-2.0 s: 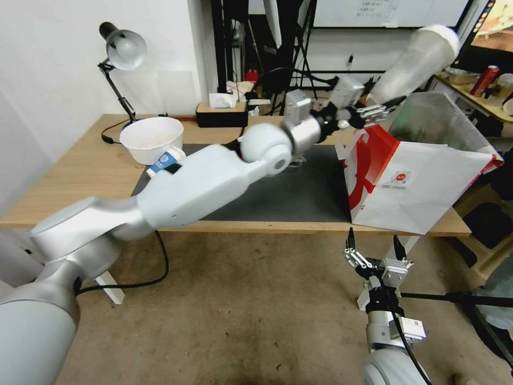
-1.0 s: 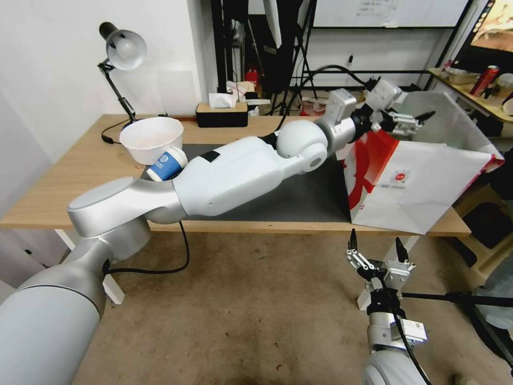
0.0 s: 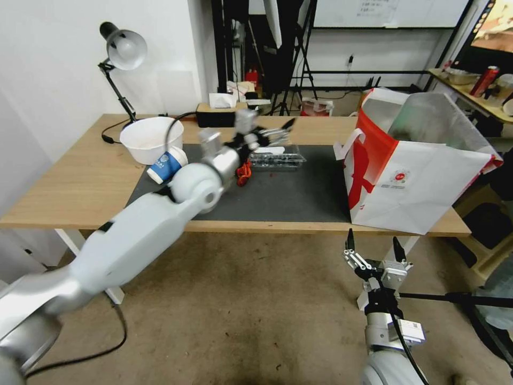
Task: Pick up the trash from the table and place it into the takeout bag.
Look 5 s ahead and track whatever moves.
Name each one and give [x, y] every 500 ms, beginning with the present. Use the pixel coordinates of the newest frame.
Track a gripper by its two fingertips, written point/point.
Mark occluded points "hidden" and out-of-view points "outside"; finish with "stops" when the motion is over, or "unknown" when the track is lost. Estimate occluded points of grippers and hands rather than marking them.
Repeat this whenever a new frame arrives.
robot's left gripper: [267, 109]/[299, 118] [210, 141]/[240, 147] [178, 164]/[210, 169] [165, 192]/[199, 197] [142, 211]/[178, 213] [133, 222]/[168, 223] [136, 204]/[171, 206] [148, 189]/[180, 194] [142, 169]/[172, 176] [147, 167]/[174, 176] [155, 168]/[175, 176]

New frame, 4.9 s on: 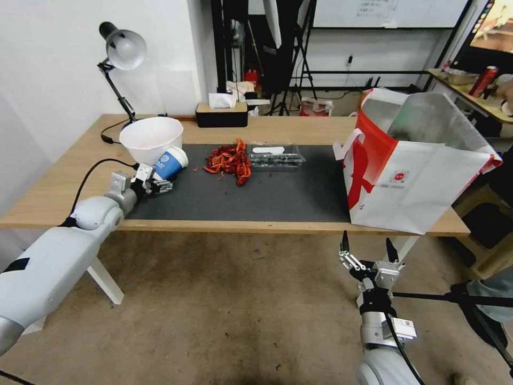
blue paper cup with white lid: [168, 164] [175, 162] [196, 148] [263, 117] [341, 89] [413, 82] [437, 94] [442, 98] hidden hidden hidden
robot's left gripper: [154, 168]/[176, 177] [162, 167]/[170, 171] [190, 156]/[191, 156] [242, 124]/[243, 125] [331, 96]/[332, 97] [393, 88]/[394, 89] [417, 108]/[418, 109] [412, 100]/[422, 115] [370, 56]/[401, 82] [290, 72]/[323, 83] [222, 97]/[252, 101]

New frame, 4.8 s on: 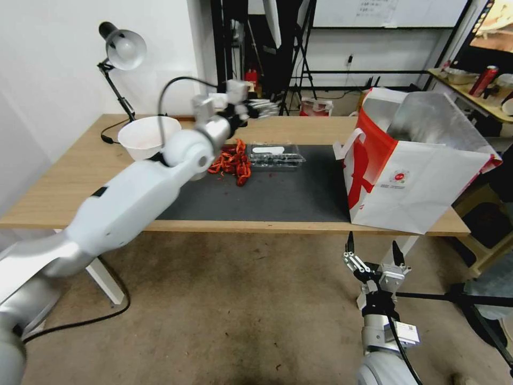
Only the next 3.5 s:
robot's left gripper: [245, 89]/[276, 95] [202, 116]/[232, 119] [169, 141]/[200, 144] [156, 157]/[188, 160] [143, 185]/[177, 189] [136, 209]/[171, 211] [131, 228]/[166, 229] [131, 227]/[166, 228]
robot's right gripper: [391, 241]/[351, 233] [388, 240]/[348, 233] [386, 240]/[345, 233] [386, 240]/[346, 233] [384, 239]/[344, 232] [383, 233]/[343, 226] stops

